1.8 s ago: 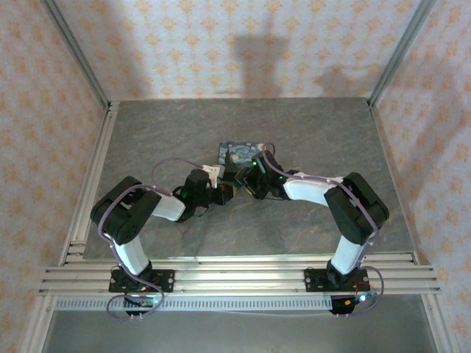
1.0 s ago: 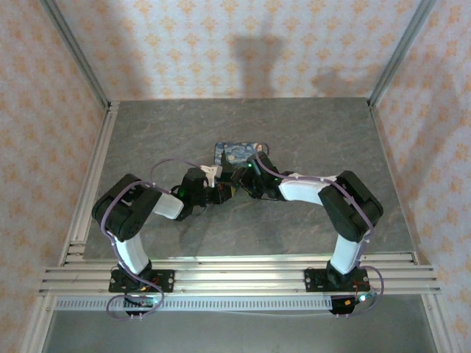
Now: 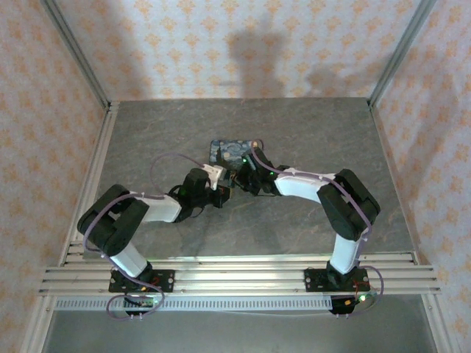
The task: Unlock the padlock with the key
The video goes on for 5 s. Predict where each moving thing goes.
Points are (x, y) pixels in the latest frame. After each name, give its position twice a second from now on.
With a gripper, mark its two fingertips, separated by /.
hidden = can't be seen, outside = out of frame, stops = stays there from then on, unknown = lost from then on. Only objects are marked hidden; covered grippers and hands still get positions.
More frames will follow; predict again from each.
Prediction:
robot's left gripper: (230, 191)/(230, 191) (229, 188)/(229, 188) (227, 188)/(227, 188) (226, 189)/(226, 189) (227, 188)/(227, 188) (221, 188)/(221, 188) (222, 193)/(222, 193) (226, 191)/(226, 191) (224, 188)/(224, 188) (224, 188)/(225, 188) (216, 187)/(224, 184)
robot's right gripper: (235, 181)/(236, 182) (236, 182)/(240, 185) (233, 174)/(244, 182) (238, 177)/(248, 186) (236, 175)/(245, 183) (236, 179)/(246, 188) (236, 180)/(245, 188) (233, 180)/(241, 189) (235, 180)/(244, 190) (239, 180)/(244, 185) (242, 176)/(248, 180)

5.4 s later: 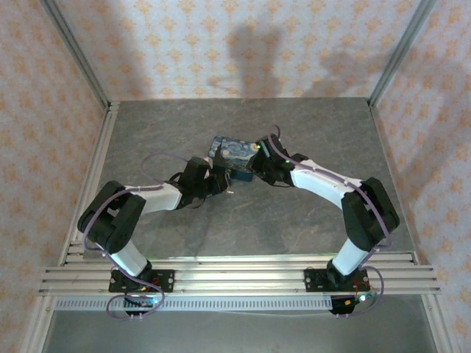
Starry Night tin box: (233, 158) (233, 157) (233, 157) (233, 157) (230, 160) (223, 163) (216, 166) (208, 168) (212, 166) stops
small blue padlock: (224, 177) (224, 176) (225, 175) (225, 174) (218, 177) (208, 176) (198, 175) (189, 175) (190, 166) (193, 158) (254, 165)
small keys on a ring: (229, 181) (229, 181) (230, 180) (230, 179) (223, 183) (212, 182) (201, 182) (194, 185) (194, 171) (197, 165) (256, 168)
robot's left gripper: (220, 185)/(226, 183) (224, 183)/(228, 182) (224, 182)/(230, 180) (227, 180)/(229, 178) (219, 183)/(219, 183) (205, 183)/(205, 183) (196, 178)/(196, 178) (189, 182)/(189, 182) (189, 171)/(189, 171) (193, 159)/(193, 159) (253, 169)/(253, 169)
robot's right gripper: (251, 165)/(258, 170) (256, 163)/(263, 168) (255, 143)/(262, 148) (252, 139)/(260, 144) (252, 132)/(261, 137) (251, 148)/(261, 153) (252, 150)/(262, 154) (246, 152)/(256, 157) (247, 152)/(257, 156) (259, 150)/(270, 154) (285, 163)/(298, 168)

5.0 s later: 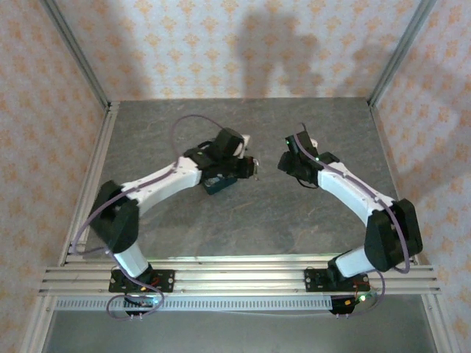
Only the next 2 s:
small blue padlock: (254, 165) (263, 181) (264, 188) stops
small keys on a ring: (256, 168) (261, 188) (261, 193) stops
robot's left gripper: (252, 169)/(252, 169) (262, 186)/(266, 186) (231, 143)/(257, 150) (160, 144)/(187, 147) (141, 169)/(168, 168)
robot's right gripper: (285, 163)/(298, 168) (303, 171)/(320, 178) (315, 155)/(342, 165) (328, 165)/(353, 175) (327, 163)/(352, 172)

